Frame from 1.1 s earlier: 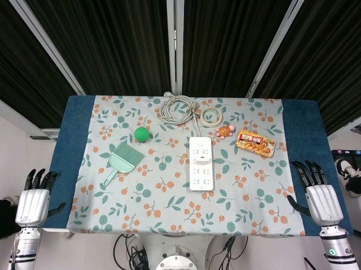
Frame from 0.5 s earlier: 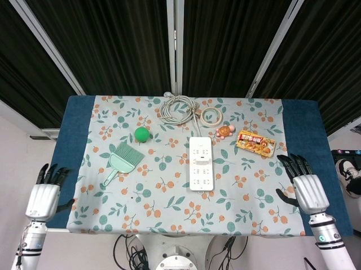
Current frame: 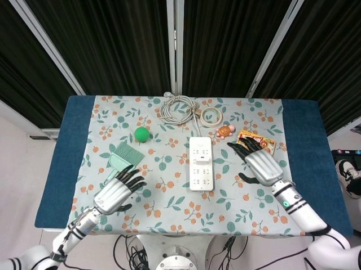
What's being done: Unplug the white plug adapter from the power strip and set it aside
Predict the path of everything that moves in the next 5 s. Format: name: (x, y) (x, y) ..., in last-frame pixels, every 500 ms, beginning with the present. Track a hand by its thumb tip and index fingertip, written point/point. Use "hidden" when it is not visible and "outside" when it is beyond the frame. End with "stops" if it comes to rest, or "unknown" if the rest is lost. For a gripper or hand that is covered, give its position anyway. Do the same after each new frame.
white plug adapter: (202, 160) (202, 160) (202, 160) (202, 160) (202, 160) (202, 160) (204, 160) (205, 159) (208, 155) (226, 163) (245, 171)
left robot hand: (131, 205)/(146, 183) (170, 208)/(191, 192) (182, 206)/(205, 190) (184, 201)/(208, 185) (186, 202)/(208, 186) (186, 202)/(208, 186) (186, 201)/(207, 184) (186, 201)/(208, 184) (184, 200)/(206, 182) (159, 185)/(174, 160) (107, 173)/(110, 143)
right robot hand: (239, 174)/(228, 143) (213, 168)/(197, 143) (212, 167)/(196, 143) (206, 168)/(194, 151) (202, 166)/(194, 155) (202, 165)/(195, 156) (204, 165)/(197, 156) (204, 164)/(198, 155) (208, 160)/(201, 150) (225, 168)/(218, 152) (244, 173)/(238, 146)

